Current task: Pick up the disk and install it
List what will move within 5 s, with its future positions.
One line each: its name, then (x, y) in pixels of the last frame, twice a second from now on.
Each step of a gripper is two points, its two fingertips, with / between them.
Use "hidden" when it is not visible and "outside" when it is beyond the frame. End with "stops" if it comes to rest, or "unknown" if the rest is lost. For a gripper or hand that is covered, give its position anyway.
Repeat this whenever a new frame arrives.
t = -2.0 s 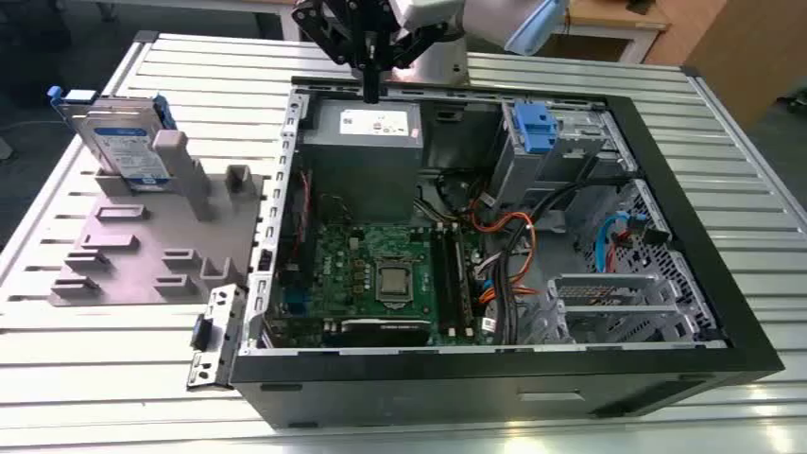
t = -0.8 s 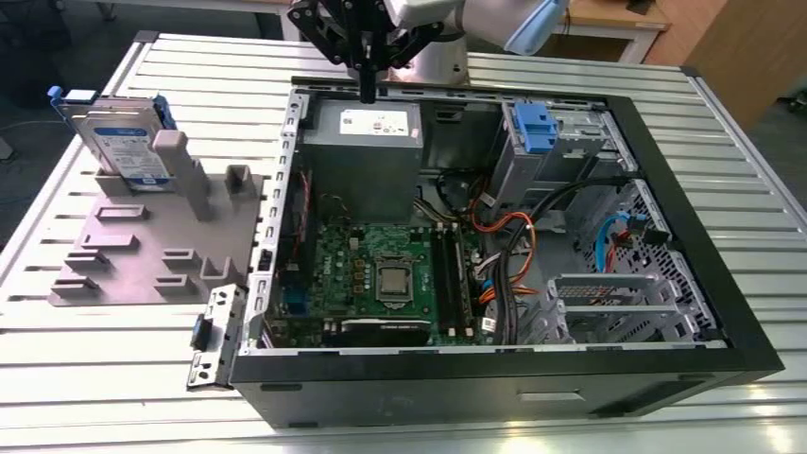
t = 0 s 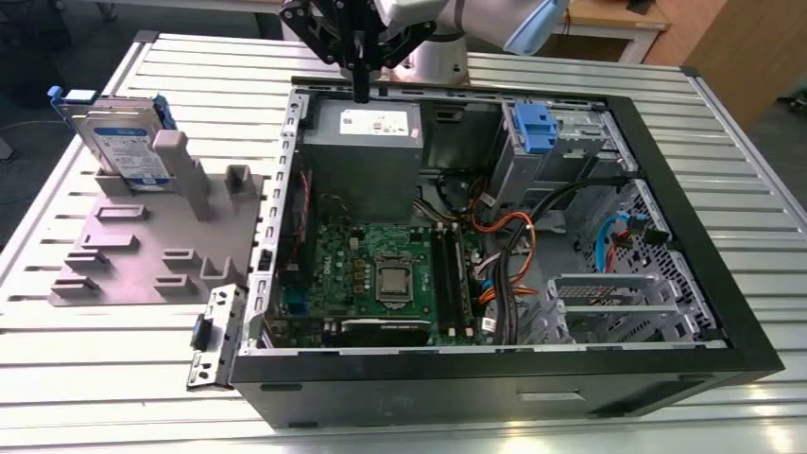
gripper: (364, 99)/(363, 99) (363, 99)/(363, 99) (348, 98)/(348, 98) (346, 98)/(346, 98) (345, 98)/(344, 98) (342, 98)/(341, 98) (341, 98)/(340, 98) stops

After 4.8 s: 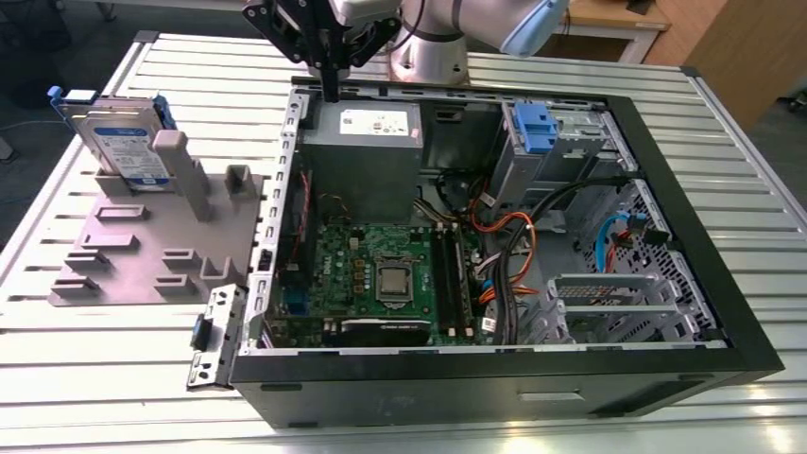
gripper: (335, 98)/(334, 97) (333, 97)/(332, 97) (330, 97)/(330, 97) (328, 97)/(327, 97) (326, 97)/(326, 97) (323, 97)/(322, 97) (322, 97)/(321, 97) stops

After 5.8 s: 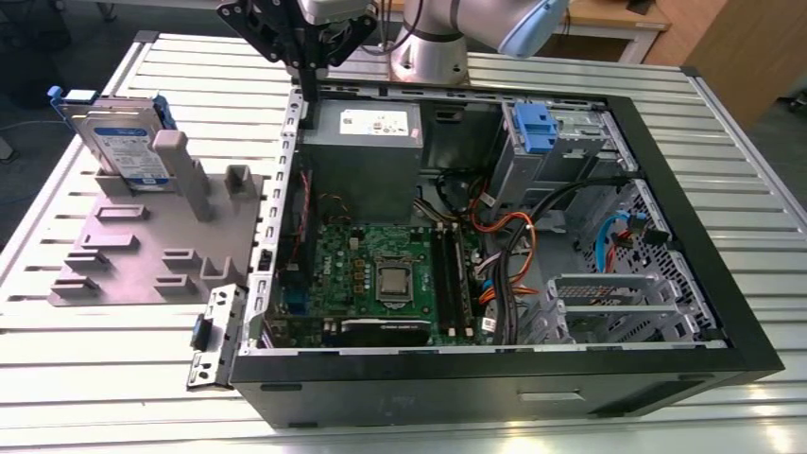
gripper: (315, 97)/(314, 97) (313, 97)/(312, 97) (308, 97)/(308, 97) (304, 97)/(304, 97) (303, 97)/(303, 97) (302, 97)/(302, 97) (302, 97)/(301, 97) (300, 97)/(300, 97) (297, 97)/(297, 97) stops

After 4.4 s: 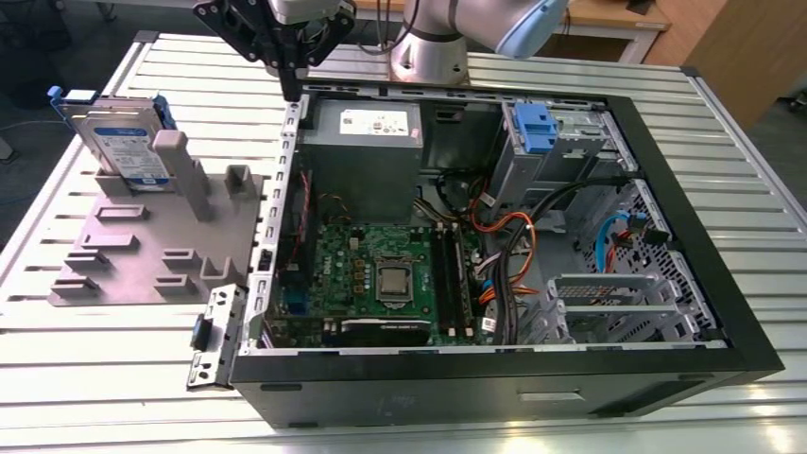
gripper: (296, 97)/(296, 97) (293, 99)/(292, 99) (293, 99)/(292, 99) (291, 100)/(290, 99) (287, 100)/(286, 100) (281, 100)/(280, 100) (274, 100)/(273, 100) (271, 100)/(270, 100) stops

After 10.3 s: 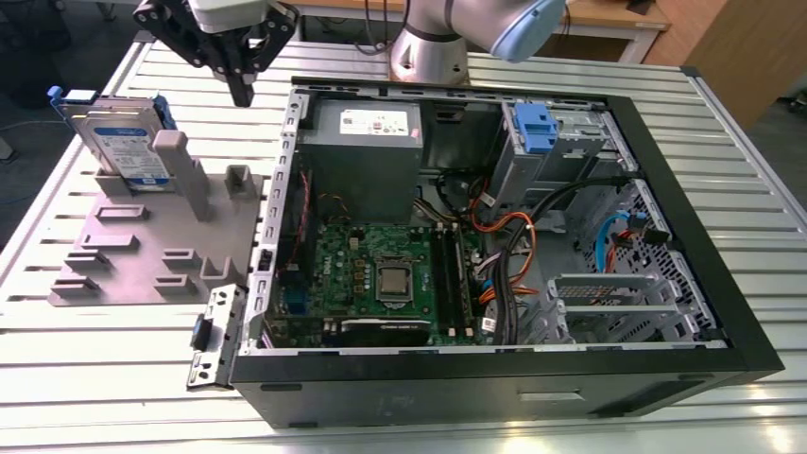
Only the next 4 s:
gripper: (247, 102)/(247, 101) (240, 101)/(239, 101) (238, 101)/(237, 101) (236, 101)/(235, 101) (235, 101)/(234, 101) (234, 101)/(233, 101) stops

